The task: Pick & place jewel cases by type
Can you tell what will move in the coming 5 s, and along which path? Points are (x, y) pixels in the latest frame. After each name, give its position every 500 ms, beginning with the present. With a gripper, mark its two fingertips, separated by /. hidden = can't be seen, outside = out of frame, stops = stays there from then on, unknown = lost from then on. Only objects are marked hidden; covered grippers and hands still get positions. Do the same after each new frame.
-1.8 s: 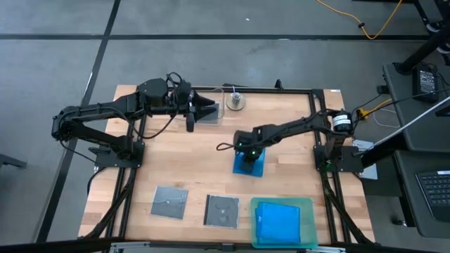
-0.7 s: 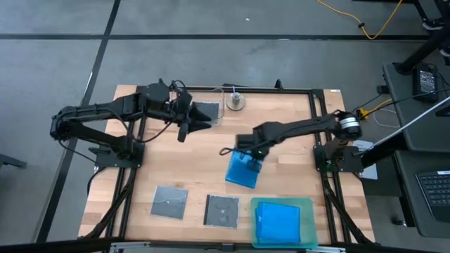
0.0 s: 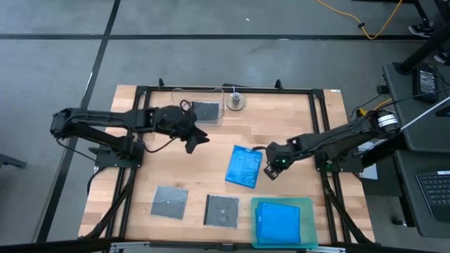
blue Blu-ray case: (244, 167) (244, 167) (244, 167) (236, 166) (233, 168) (233, 168) (232, 163) (232, 161) stops
robot's left gripper: (207, 136)/(209, 140) (206, 149)/(209, 152) (215, 159)/(218, 161) (215, 162)/(219, 164) (218, 169)/(223, 171) (217, 170)/(224, 170) (220, 162)/(226, 163) (228, 156)/(234, 157) (229, 157)/(235, 158) stops
robot's right gripper: (272, 170)/(272, 170) (268, 168)/(268, 168) (262, 166)/(262, 166) (249, 161)/(249, 161) stops

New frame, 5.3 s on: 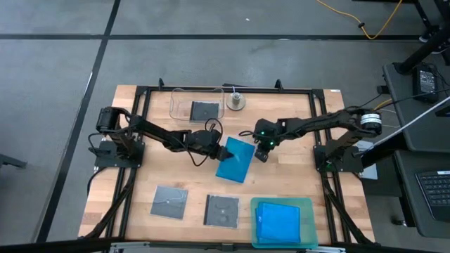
blue Blu-ray case: (236, 160) (229, 145) (223, 131) (218, 122) (215, 121) (215, 122) (213, 118) (209, 110) (203, 101) stops
robot's left gripper: (233, 156)/(233, 156) (233, 142)/(233, 142) (222, 127)/(222, 127) (210, 117)/(210, 117) (210, 118)/(210, 118) (210, 119)/(210, 119) (207, 114)/(206, 114) (202, 108)/(202, 108) (198, 102)/(198, 103) (195, 98)/(195, 99) (195, 102)/(195, 103)
robot's right gripper: (256, 151)/(256, 151) (263, 136)/(263, 135) (274, 120)/(274, 120) (281, 119)/(281, 119) stops

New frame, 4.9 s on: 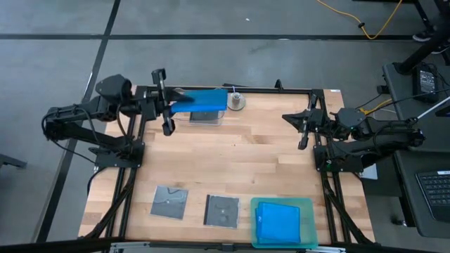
blue Blu-ray case: (199, 100) (201, 99) (200, 102) (198, 105) (199, 109) (198, 113) (197, 116) (199, 121) (198, 131) (196, 136) (205, 132)
robot's left gripper: (195, 101)/(195, 102) (194, 102)/(195, 103) (192, 109)/(192, 109) (191, 111)/(191, 111) (191, 113)/(192, 114) (191, 116)/(192, 117) (192, 118)/(192, 119) (192, 118)/(192, 119) (191, 126)/(191, 126) (190, 129)/(189, 129) (198, 127)/(198, 127)

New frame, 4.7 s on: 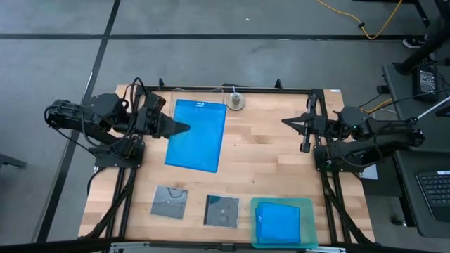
blue Blu-ray case: (195, 136) (212, 130) (229, 136) (241, 143) (247, 132) (246, 113) (247, 107) (247, 106) (249, 105) (264, 112) (285, 126)
robot's left gripper: (190, 128)/(190, 128) (204, 126)/(204, 126) (223, 133)/(223, 134) (238, 142)/(237, 143) (241, 130)/(241, 131) (239, 110)/(240, 111) (239, 105)/(240, 106) (240, 104)/(240, 105) (239, 104)/(240, 107) (219, 91)/(221, 97) (213, 86)/(215, 91)
robot's right gripper: (282, 121)/(282, 121) (283, 122)/(283, 121) (286, 127)/(285, 120) (285, 120)/(285, 111) (274, 122)/(274, 114) (273, 110)/(273, 103) (265, 107)/(263, 100) (258, 108)/(256, 103) (258, 105)/(257, 103) (267, 102)/(267, 101) (292, 124)/(292, 123)

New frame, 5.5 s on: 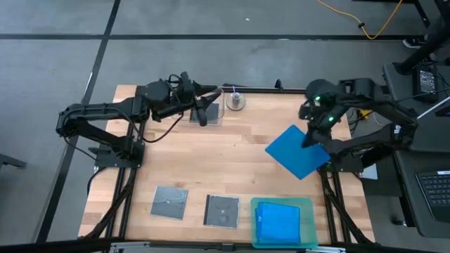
blue Blu-ray case: (298, 152) (302, 183) (292, 204) (285, 218) (283, 222) (283, 222) (283, 221) stops
robot's left gripper: (217, 87)/(220, 93) (217, 91)/(220, 97) (219, 95)/(221, 101) (220, 97)/(221, 103) (220, 98)/(222, 104) (220, 99)/(222, 105) (220, 99)/(222, 105) (221, 102)/(222, 108) (221, 101)/(222, 107) (221, 103)/(222, 109) (209, 136)/(209, 141)
robot's right gripper: (303, 147)/(302, 146) (302, 177)/(302, 175) (285, 198)/(285, 196) (288, 212)/(288, 210) (281, 219)/(281, 217) (280, 219)/(280, 217) (279, 214)/(278, 211) (280, 213)/(279, 210) (286, 210)/(286, 203) (266, 170)/(266, 161) (256, 134)/(260, 125)

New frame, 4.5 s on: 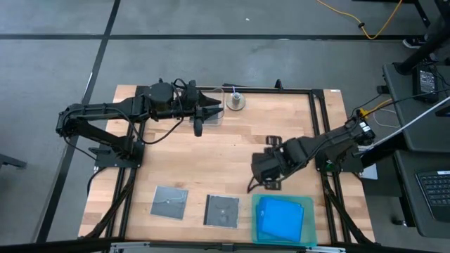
gray CD jewel case: (169, 202) (169, 202) (169, 202) (169, 202) (169, 202) (184, 187) (193, 174) (193, 174) (193, 174) (197, 169) (205, 160)
robot's left gripper: (221, 103)/(222, 109) (209, 136)/(209, 141) (187, 167)/(188, 169) (170, 200)/(170, 200) (179, 199)/(179, 199) (196, 178)/(196, 178) (207, 153)/(207, 153) (194, 174)/(194, 174) (176, 193)/(176, 193) (178, 188)/(178, 188) (212, 173)/(212, 173)
robot's right gripper: (266, 170)/(266, 161) (256, 134)/(260, 125) (253, 135)/(257, 128) (252, 131)/(254, 123) (253, 127)/(254, 119) (255, 128)/(256, 120) (256, 128)/(256, 120) (257, 126)/(258, 118) (258, 118)/(259, 110) stops

